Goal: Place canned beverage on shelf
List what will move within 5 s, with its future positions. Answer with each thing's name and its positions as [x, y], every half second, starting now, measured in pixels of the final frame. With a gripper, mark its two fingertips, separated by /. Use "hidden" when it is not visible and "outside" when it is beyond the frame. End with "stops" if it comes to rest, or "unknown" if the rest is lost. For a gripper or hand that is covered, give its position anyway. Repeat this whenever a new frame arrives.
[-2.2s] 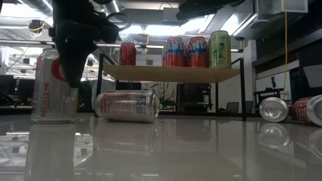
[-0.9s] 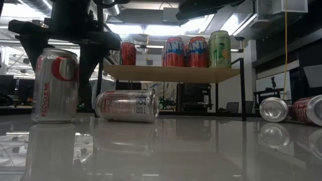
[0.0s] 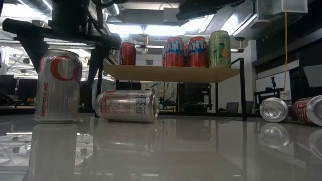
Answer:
silver Diet Coke can: [58, 86] [60, 86] [76, 86] [76, 82] [74, 79] stops
robot's left gripper: [45, 81]/[88, 85] [49, 81]/[87, 85] [75, 84]/[92, 84] [105, 78]/[94, 72] [99, 72]/[57, 70] [100, 72]/[58, 70] [106, 71]/[57, 70] [106, 72]/[62, 69] [97, 75]/[73, 64] [99, 74]/[81, 65] [80, 79]/[78, 66]
robot's right gripper: [179, 13]/[177, 20] [178, 13]/[177, 20] [178, 13]/[177, 20] [179, 13]/[177, 20] [178, 12]/[176, 19] [178, 12]/[176, 19] [178, 12]/[177, 19] outside/[182, 1] outside outside outside

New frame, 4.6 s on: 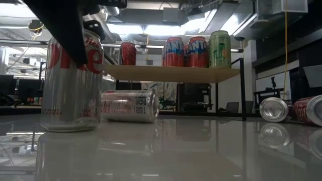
silver Diet Coke can: [72, 80] [72, 80] [73, 79] [98, 68] [122, 58] [142, 49] [146, 50] stops
robot's left gripper: [98, 74]/[84, 64] [79, 79]/[76, 66] [80, 76]/[77, 63] [116, 19]/outside [142, 27]/[139, 19] [145, 50]/[143, 47] [148, 52]/[146, 49] [148, 53]/[146, 49] [150, 52]/[149, 49] [150, 47]/[148, 44] [150, 28]/[150, 24]

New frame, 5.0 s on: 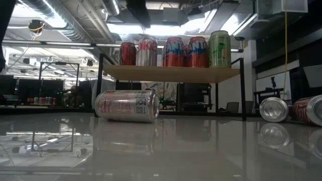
robot's left gripper: [150, 28]/[150, 24] [153, 20]/[150, 10] [145, 46]/[143, 43] [146, 54]/[147, 54] [147, 57]/[148, 57] [148, 58]/[148, 58] [150, 60]/[150, 60] [152, 59]/[152, 59] [156, 34]/[156, 34] [133, 25]/[133, 25] [128, 50]/[128, 50]

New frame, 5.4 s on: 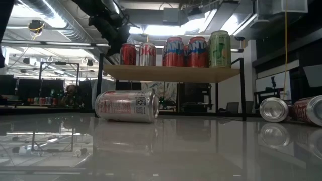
silver Diet Coke can: [127, 106] [127, 106] [127, 106] [127, 106] [127, 106] [127, 106] [127, 106] [127, 106] [127, 106] [125, 106] [121, 106]
robot's left gripper: [131, 57]/[131, 57] [127, 58]/[127, 58] [127, 59]/[127, 59] [112, 39]/[112, 39] [100, 13]/[100, 13] [114, 12]/[114, 12] [114, 18]/[114, 18] [115, 22]/[115, 22] [115, 23]/[115, 23] [111, 33]/[110, 29] [89, 69]/[87, 62]
robot's right gripper: outside outside outside outside outside [147, 0]/[157, 22] [136, 62]/[149, 68] [139, 81]/[159, 81] [141, 84]/[161, 82] [139, 95]/[158, 91] [134, 97]/[151, 98]

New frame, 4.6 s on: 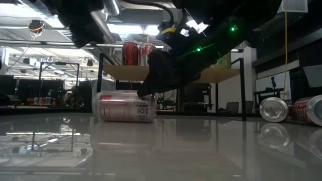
silver Diet Coke can: [124, 106] [120, 106] [119, 106] [117, 106] [110, 105] [107, 105] [107, 105] [107, 105] [113, 105] stops
robot's left gripper: [104, 42]/[103, 37] [88, 76]/[86, 70] [91, 102]/[87, 101] [85, 103]/[77, 99] [74, 101]/[61, 96] [70, 101]/[55, 95] [71, 100]/[56, 95] [75, 101]/[59, 95] [91, 98]/[68, 90] [92, 98]/[71, 88] [94, 100]/[74, 94]
robot's right gripper: [138, 95]/[157, 92] [133, 98]/[149, 99] [130, 96]/[147, 99] [114, 70]/[132, 78] [126, 83]/[145, 84] [124, 84]/[142, 86] stops

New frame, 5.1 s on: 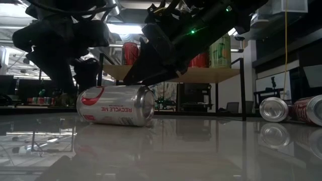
silver Diet Coke can: [116, 106] [116, 106] [116, 106] [116, 106] [116, 106] [116, 106] [116, 106] [116, 106] [116, 106] [118, 105] [118, 93]
robot's left gripper: [95, 99]/[74, 94] [108, 92]/[85, 86] [96, 104]/[78, 101] [104, 109]/[85, 106] [105, 105]/[83, 103] [107, 102]/[84, 101] [110, 100]/[90, 96] [109, 118]/[88, 118] [118, 112]/[100, 110] [111, 119]/[99, 117] [112, 111]/[99, 106]
robot's right gripper: [125, 84]/[143, 86] [125, 84]/[143, 86] [125, 84]/[143, 86] [125, 84]/[143, 86] [125, 84]/[143, 86] [125, 84]/[143, 86] [124, 84]/[143, 86] [124, 84]/[142, 86] [124, 84]/[142, 86] [124, 84]/[142, 86] [123, 73]/[140, 79]

